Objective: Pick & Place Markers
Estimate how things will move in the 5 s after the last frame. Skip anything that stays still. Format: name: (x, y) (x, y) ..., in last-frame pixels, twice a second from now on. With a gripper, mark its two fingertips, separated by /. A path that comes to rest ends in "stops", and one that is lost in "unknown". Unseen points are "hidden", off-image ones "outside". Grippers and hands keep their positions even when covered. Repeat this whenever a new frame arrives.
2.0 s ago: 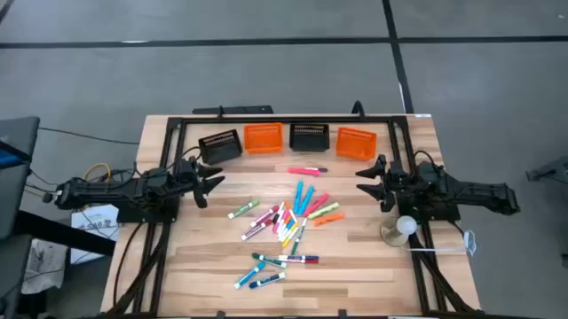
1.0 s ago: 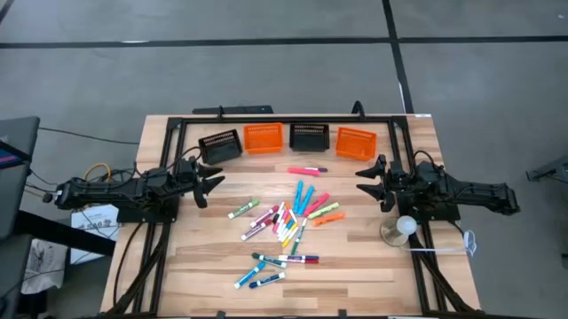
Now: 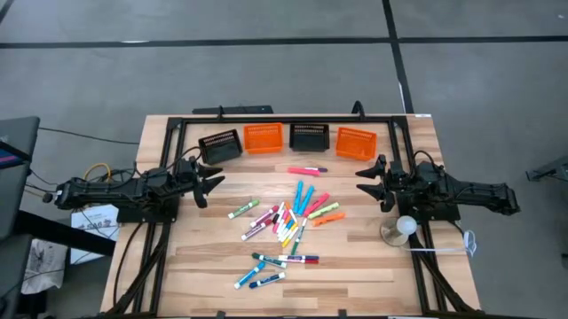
robot's right gripper: (356, 185)/(355, 175) (356, 185)/(355, 175) (356, 185)/(355, 174) (370, 176)/(366, 164) (346, 176)/(345, 163) (317, 168)/(319, 157) (321, 192)/(321, 180) (320, 206)/(319, 194) stops

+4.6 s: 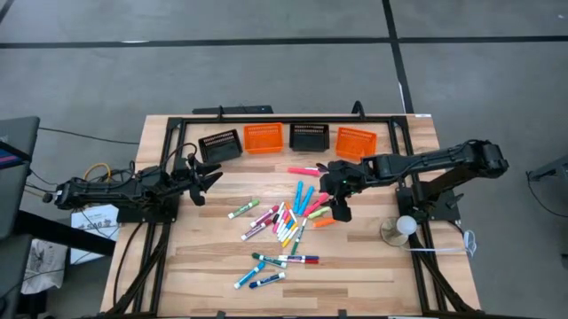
pink highlighter: (316, 205) (316, 205) (316, 205) (316, 205) (315, 205) (314, 205) (312, 202) (308, 197) (295, 192) (271, 187) (279, 190)
blue highlighter: (297, 197) (297, 197) (297, 197) (297, 197) (297, 197) (297, 197) (294, 194) (289, 190) (286, 187) stops
blue highlighter: (305, 200) (305, 200) (305, 200) (305, 200) (305, 200) (305, 200) (302, 198) (298, 195) stops
robot's right gripper: (321, 205)/(319, 193) (324, 208)/(322, 197) (325, 204)/(323, 193) (324, 206)/(322, 195) (325, 205)/(322, 195) (325, 204)/(322, 195) (324, 200)/(324, 197) (331, 193)/(330, 190) (307, 190)/(306, 186) (281, 193)/(279, 190) (291, 198)/(287, 196)

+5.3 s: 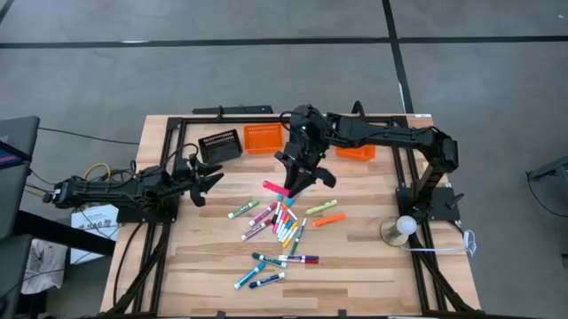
pink highlighter: (277, 189) (265, 160) (263, 153) (255, 152) (246, 151) (237, 150) stops
robot's left gripper: (223, 168)/(225, 175) (223, 167)/(224, 175) (223, 167)/(224, 175) (217, 157)/(217, 164) (229, 150)/(231, 159) (234, 149)/(236, 158) (236, 148)/(238, 157) (236, 148)/(238, 156) (237, 151)/(238, 155) (241, 154)/(242, 157) (241, 153)/(242, 161)
robot's right gripper: (287, 196)/(284, 194) (277, 165)/(277, 161) (276, 157)/(277, 153) (259, 160)/(259, 156) (248, 164)/(248, 160) (245, 161)/(246, 157) stops

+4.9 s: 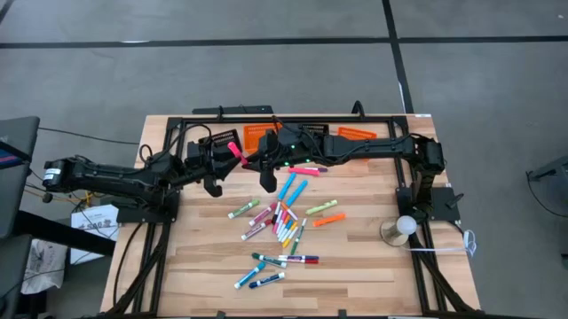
pink highlighter: (238, 154) (238, 154) (238, 156) (238, 157) (239, 157) (234, 144) (223, 143) (220, 143) stops
robot's left gripper: (241, 153)/(242, 160) (241, 152)/(242, 161) (242, 153)/(242, 161) (243, 157)/(243, 160) (243, 157)/(243, 160) (237, 140)/(238, 143) (225, 137)/(227, 139) (223, 138)/(225, 140) stops
robot's right gripper: (243, 165)/(243, 161) (244, 166)/(244, 162) (243, 167)/(244, 163) (243, 168)/(244, 164) (246, 174)/(246, 165) (259, 183)/(260, 172) stops

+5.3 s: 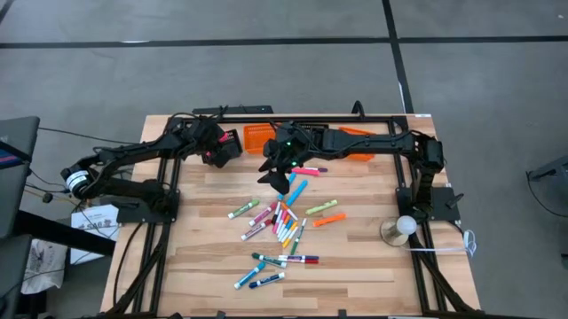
robot's left gripper: (221, 141)/(223, 143) (222, 141)/(224, 144) (222, 144)/(224, 147) (223, 144)/(225, 148) (221, 137)/(225, 143) (211, 123)/(215, 130) (219, 135)/(221, 142) stops
robot's right gripper: (258, 182)/(259, 172) (257, 182)/(258, 172) (256, 181)/(257, 171) (255, 181)/(256, 171) (255, 182)/(256, 172) (277, 184)/(279, 175) (296, 172)/(297, 163) (298, 172)/(300, 159) (301, 175)/(304, 163) stops

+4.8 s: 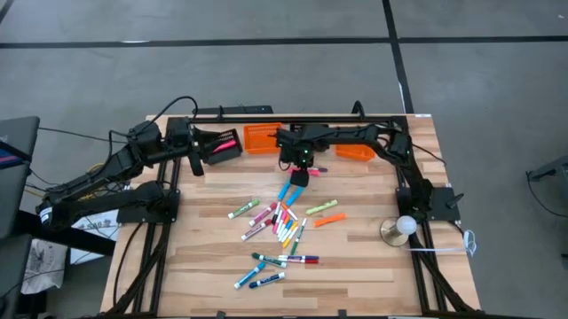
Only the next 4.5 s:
pink highlighter: (304, 171) (304, 171) (302, 172) (300, 173) (298, 167) (265, 159) (250, 153) (241, 147) stops
blue highlighter: (287, 186) (287, 186) (285, 188) (284, 189) (279, 188) stops
robot's left gripper: (221, 135)/(224, 141) (221, 134)/(223, 141) (221, 134)/(224, 141) (222, 134)/(224, 141) (222, 134)/(224, 141) (230, 145)/(231, 152) (231, 146)/(230, 153) (238, 141)/(238, 148) (240, 138)/(239, 145) (241, 139)/(241, 142)
robot's right gripper: (298, 179)/(301, 168) (299, 179)/(301, 168) (300, 177)/(301, 171) (299, 176)/(300, 173) (295, 169)/(295, 165) (260, 163)/(260, 160) (242, 152)/(242, 150) (235, 150)/(235, 147) (233, 153)/(233, 150) (233, 155)/(232, 151)

